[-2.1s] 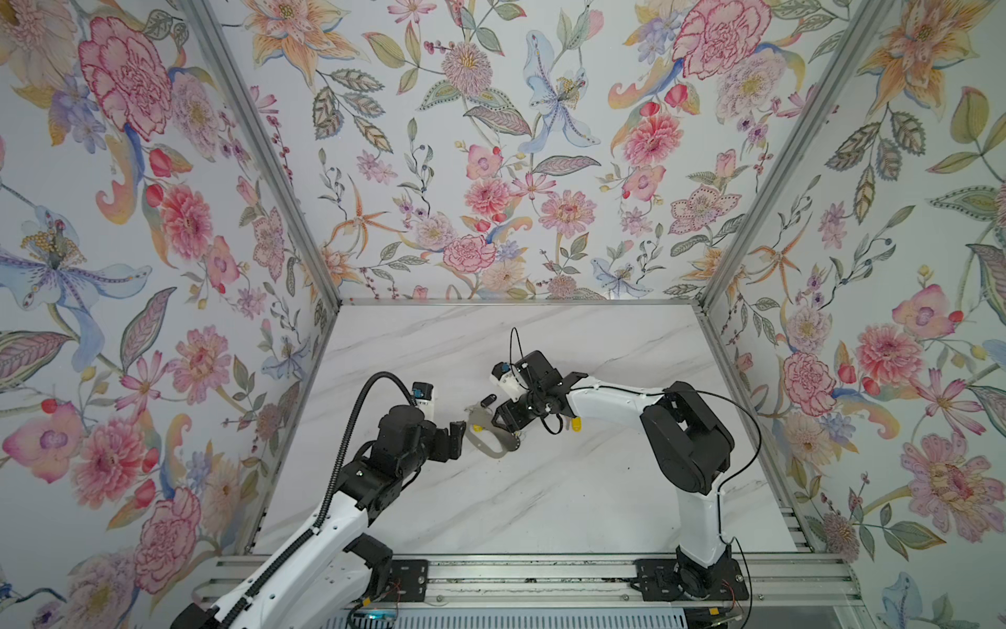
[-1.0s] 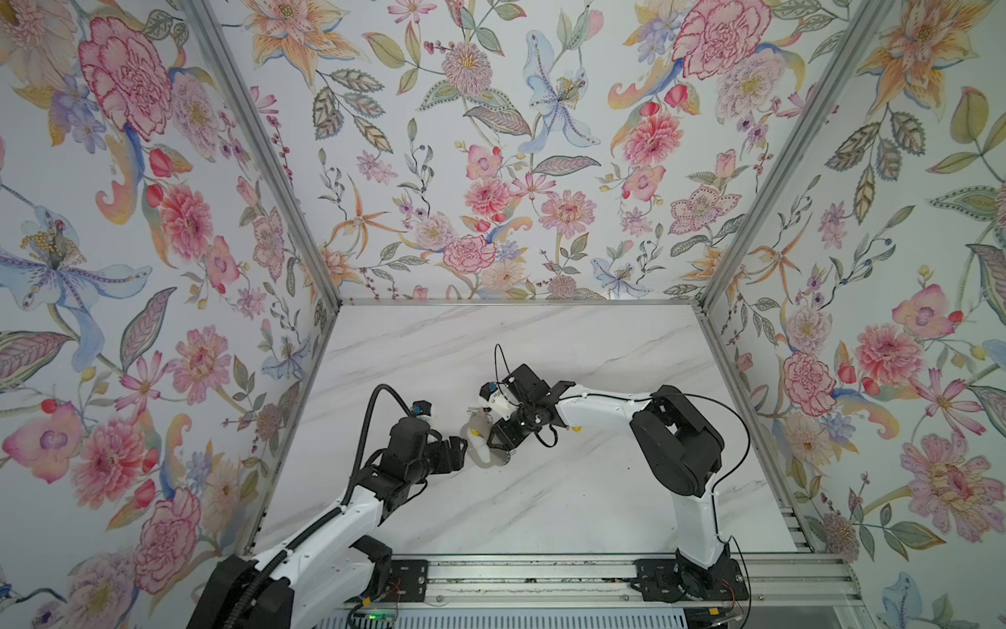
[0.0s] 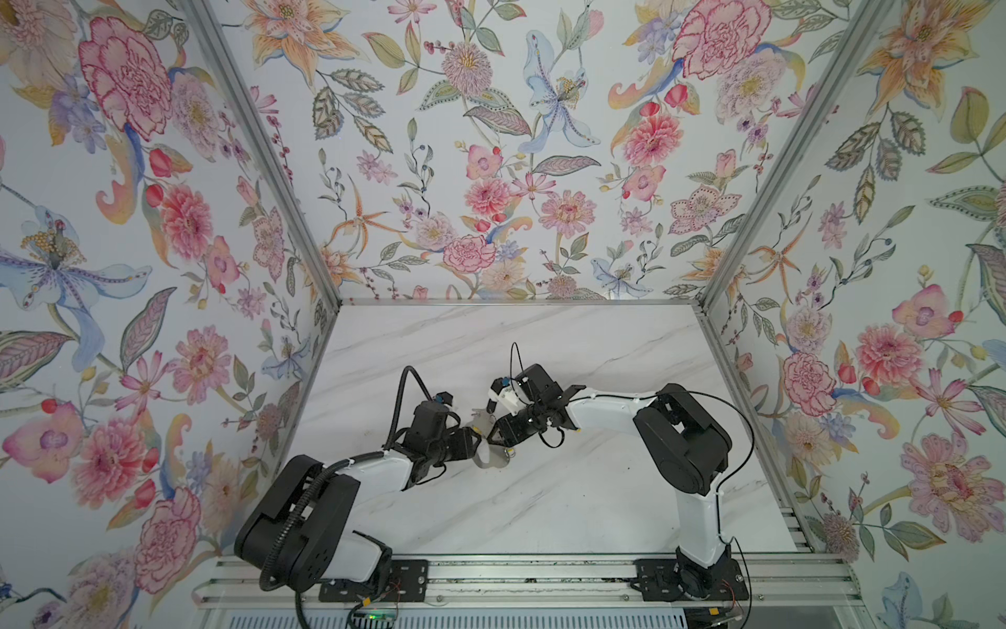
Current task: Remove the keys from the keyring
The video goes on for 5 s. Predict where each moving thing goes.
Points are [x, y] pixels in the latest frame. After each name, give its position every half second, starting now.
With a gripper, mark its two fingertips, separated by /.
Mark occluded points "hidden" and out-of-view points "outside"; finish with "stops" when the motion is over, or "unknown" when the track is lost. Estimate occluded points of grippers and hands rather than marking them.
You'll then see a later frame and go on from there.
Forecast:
flat metal keyring plate: [489, 439] [492, 437] [489, 439] [485, 441] [479, 441] [480, 412] [481, 358] [483, 341] [486, 333] [494, 307] [500, 299]
yellow-capped key: [476, 432] [479, 432] [477, 433] [475, 436] [476, 447] hidden hidden hidden [498, 363] [506, 329] [527, 294]
black-capped key: [490, 406] [492, 404] [493, 405] [494, 407] hidden hidden hidden hidden hidden [512, 318] [516, 316]
robot's left gripper: [465, 441]/[480, 439] [465, 441]/[480, 440] [467, 442]/[481, 440] [464, 440]/[478, 438] [463, 436]/[478, 434] [438, 401]/[462, 400] [442, 366]/[461, 364] [468, 364]/[477, 364] [477, 358]/[477, 358] [481, 328]/[481, 328] [485, 314]/[485, 314]
robot's right gripper: [488, 439]/[499, 433] [500, 425]/[513, 419] [486, 436]/[496, 430] [486, 435]/[492, 433] [483, 434]/[484, 434] [489, 403]/[489, 403] [497, 346]/[497, 346] [495, 337]/[495, 337] [498, 332]/[496, 333] [523, 330]/[524, 325] [514, 351]/[521, 336]

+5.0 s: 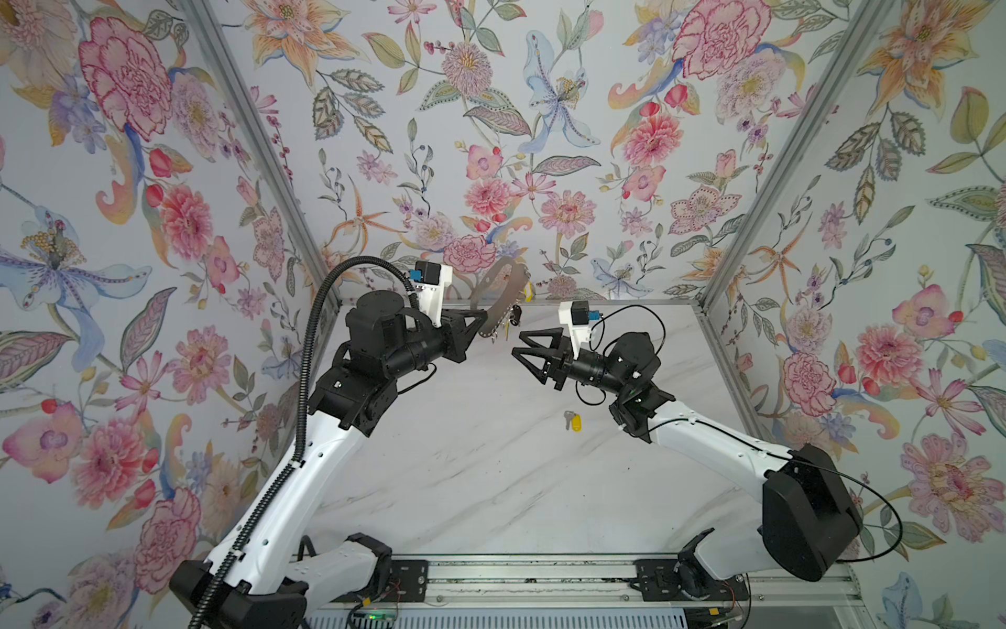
flat metal keyring plate: [500, 299] [501, 300] [501, 307] [500, 318] [503, 328] [519, 338] [528, 357] [526, 366] stops
yellow-capped key: [527, 294] [513, 326] [518, 325] [524, 327] [530, 329] hidden [499, 352] [510, 368] hidden hidden [501, 367]
black-capped key: [516, 316] [520, 315] [520, 322] [520, 333] [524, 341] [539, 341] hidden hidden hidden hidden hidden
robot's left gripper: [485, 314]/[485, 314] [486, 314]/[486, 314] [486, 314]/[486, 314] [479, 316]/[480, 316] [475, 343]/[482, 344] [461, 338]/[478, 342] [471, 303]/[489, 316] [507, 335]/[520, 352] [512, 334]/[521, 345] [521, 343]/[521, 343] [513, 345]/[513, 345]
robot's right gripper: [514, 351]/[521, 336] [507, 333]/[515, 320] [506, 327]/[507, 325] [514, 331]/[514, 330] [531, 326]/[531, 326] [537, 318]/[538, 318] [535, 328]/[535, 327] [528, 336]/[529, 336] stops

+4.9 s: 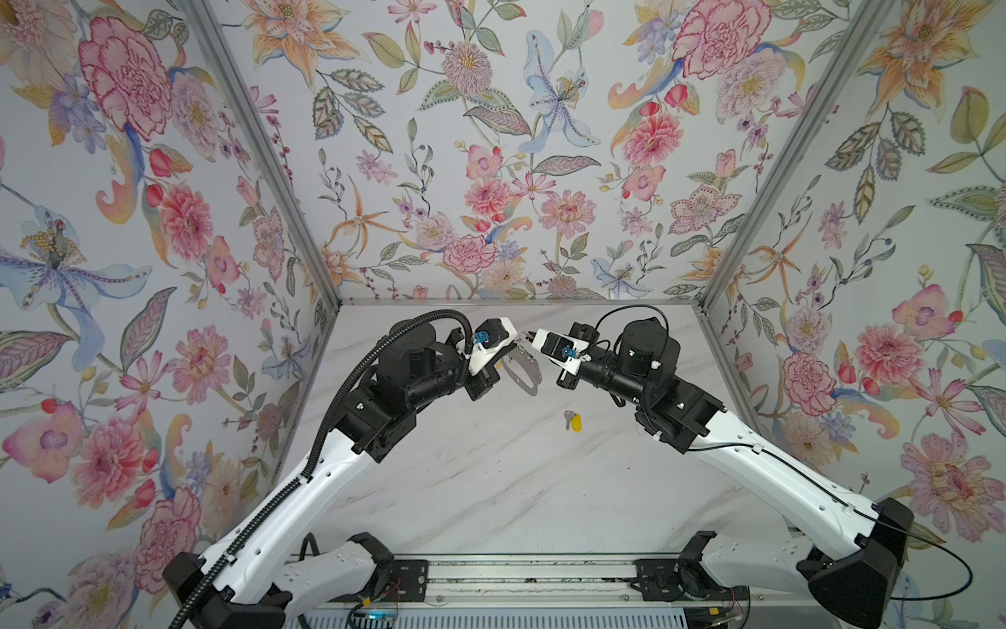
flat metal keyring plate: [523, 366] [531, 362] [530, 365] [533, 369] [529, 376] [529, 382] [537, 383] stops
yellow-capped key: [500, 368] [503, 365] [511, 360] [512, 365] hidden hidden [526, 380] [534, 379] stops
robot's left gripper: [514, 344]/[514, 344] [518, 340]/[518, 340] [522, 336]/[522, 336] [522, 342]/[522, 342] [521, 352]/[521, 352] [523, 365]/[523, 365] [524, 370]/[526, 376] [522, 360]/[532, 378] [528, 349]/[538, 364] [536, 362]/[536, 362] [533, 362]/[533, 362]
robot's right gripper: [529, 336]/[530, 336] [533, 339]/[533, 338] [532, 342]/[532, 341] [541, 348]/[541, 348] [538, 355]/[538, 355] [534, 359]/[534, 359] [537, 356]/[537, 356] [544, 351]/[544, 350] [542, 352]/[542, 352] [544, 353]/[544, 352] [555, 360]/[555, 359]

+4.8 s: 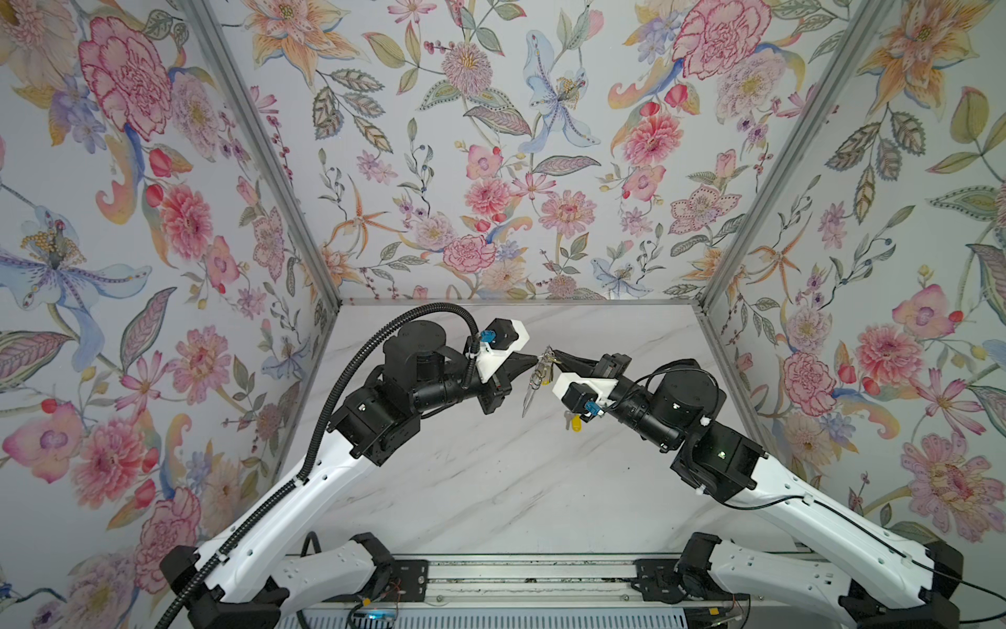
flat metal keyring plate: [538, 382] [538, 382] [541, 383] [548, 382] [556, 381] [565, 382] [567, 386] [554, 398] [561, 400] [566, 406] [569, 406]
yellow-capped key: [536, 379] [538, 381] [538, 377] [538, 376] [542, 379] [549, 381] [554, 384] [556, 391] [565, 394] stops
robot's left gripper: [535, 360]/[535, 360] [535, 364]/[535, 364] [539, 361]/[539, 361] [545, 357]/[545, 357] [547, 352]/[547, 352] [548, 353]/[548, 353] [546, 356]/[546, 356] [534, 358]/[539, 365] [540, 368]/[549, 388] [549, 382]/[556, 400] [556, 383]/[558, 388]
robot's right gripper: [552, 356]/[553, 355] [555, 363]/[556, 362] [553, 367]/[554, 366] [558, 365]/[558, 365] [557, 368]/[558, 367] [559, 373]/[560, 373] stops

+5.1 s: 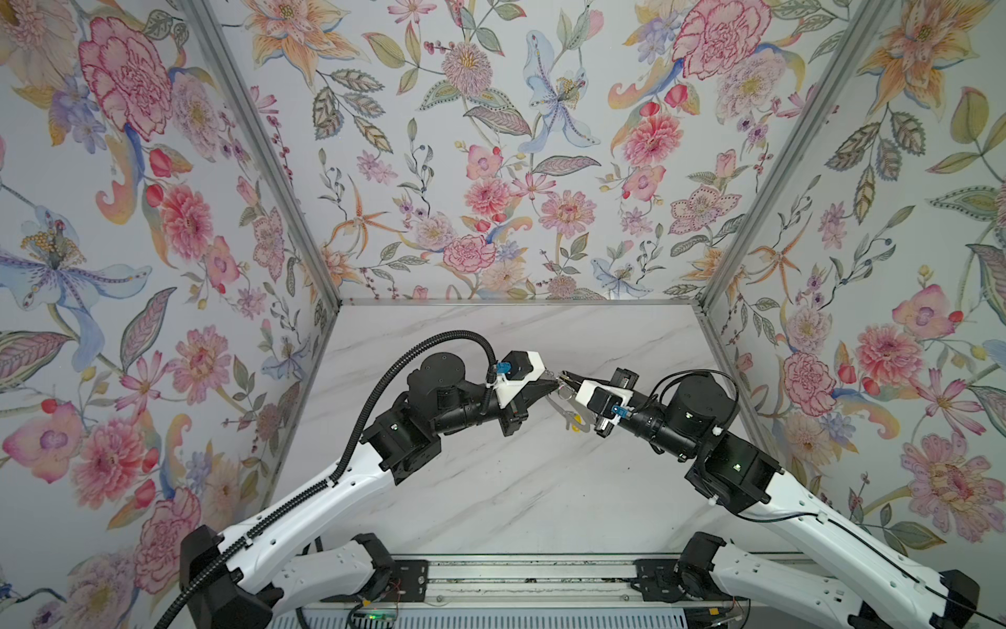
flat metal keyring plate: [569, 406] [566, 398] [556, 397] [547, 396] [551, 398] [554, 401] [559, 403] [564, 401] [561, 398] [549, 401] [564, 409]
robot's left gripper: [557, 385]/[557, 386] [558, 381]/[558, 381] [550, 383]/[550, 383] [549, 376]/[549, 376] [555, 375]/[555, 375] [552, 378]/[552, 378] [560, 393]/[560, 393] [561, 381]/[561, 381] [567, 375]/[567, 375] [558, 367]/[562, 377] [556, 365]/[563, 384]

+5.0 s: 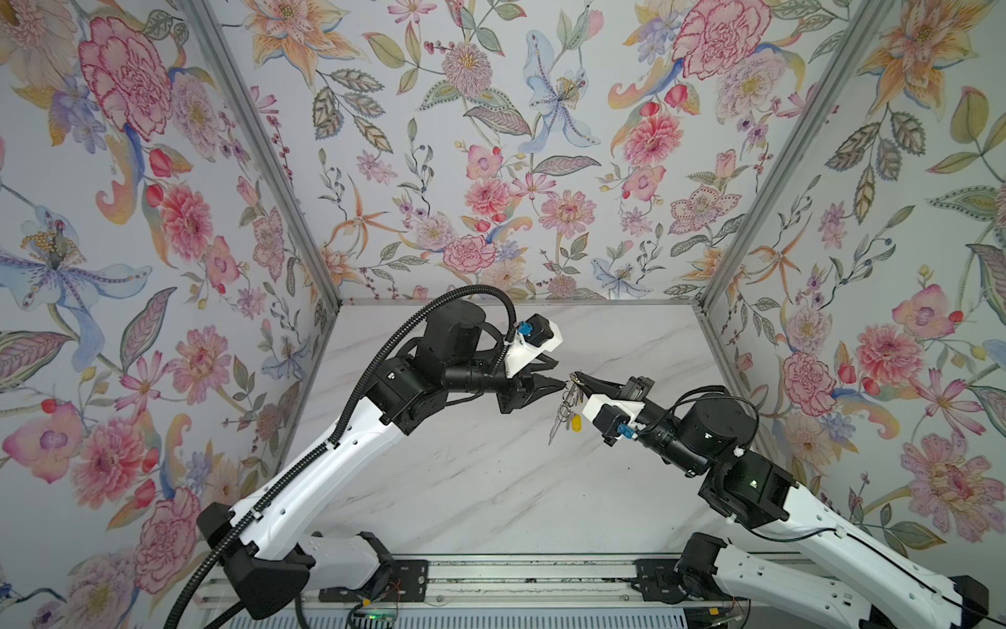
yellow-capped key: [569, 403] [563, 401] [558, 399] [549, 396] [548, 393] [561, 388] [562, 386] [563, 384] hidden hidden hidden
robot's left gripper: [556, 365]/[563, 384] [566, 376]/[569, 388] [565, 383]/[565, 383] [560, 377]/[560, 377] [557, 375]/[557, 375] [558, 375]/[558, 375] [560, 376]/[560, 376] [564, 379]/[564, 379] [563, 380]/[563, 380] [558, 396]/[558, 396] [557, 388]/[560, 400]
robot's right gripper: [574, 377]/[574, 377] [568, 378]/[569, 378] [572, 375]/[572, 375] [573, 379]/[573, 378] [570, 381]/[571, 381] [568, 385]/[568, 385] [571, 387]/[572, 386] [572, 390]/[572, 390] stops

